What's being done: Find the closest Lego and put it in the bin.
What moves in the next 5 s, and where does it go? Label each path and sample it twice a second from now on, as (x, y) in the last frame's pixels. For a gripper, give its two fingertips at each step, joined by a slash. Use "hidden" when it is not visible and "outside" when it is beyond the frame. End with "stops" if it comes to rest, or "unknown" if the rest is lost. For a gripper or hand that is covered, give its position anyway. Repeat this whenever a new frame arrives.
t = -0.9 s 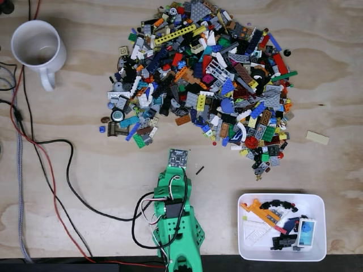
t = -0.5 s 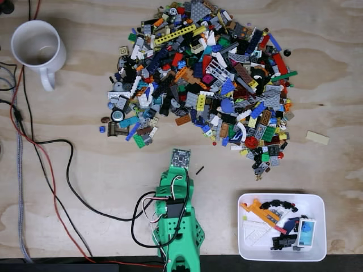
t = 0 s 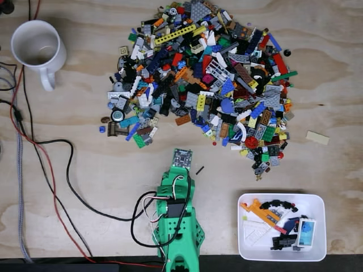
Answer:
gripper: (178, 176)/(178, 176) (178, 176)/(178, 176) (178, 176)/(178, 176) (178, 172)/(177, 174) (159, 158)/(156, 167) (152, 141)/(149, 151) (152, 145)/(151, 155) (154, 142)/(153, 151) (155, 141)/(154, 150) (152, 138)/(151, 147) (153, 136)/(153, 145)

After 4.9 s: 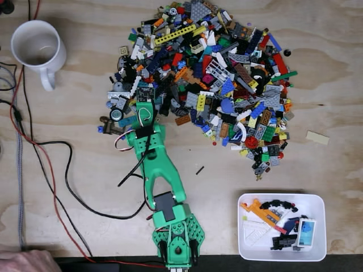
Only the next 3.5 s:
gripper: (152, 136)/(151, 144) (153, 135)/(153, 140) (167, 127)/(166, 132) (256, 168)/(251, 172) (270, 216)/(265, 218) (278, 220)/(270, 222) (205, 165)/(205, 165) (171, 174)/(171, 175)

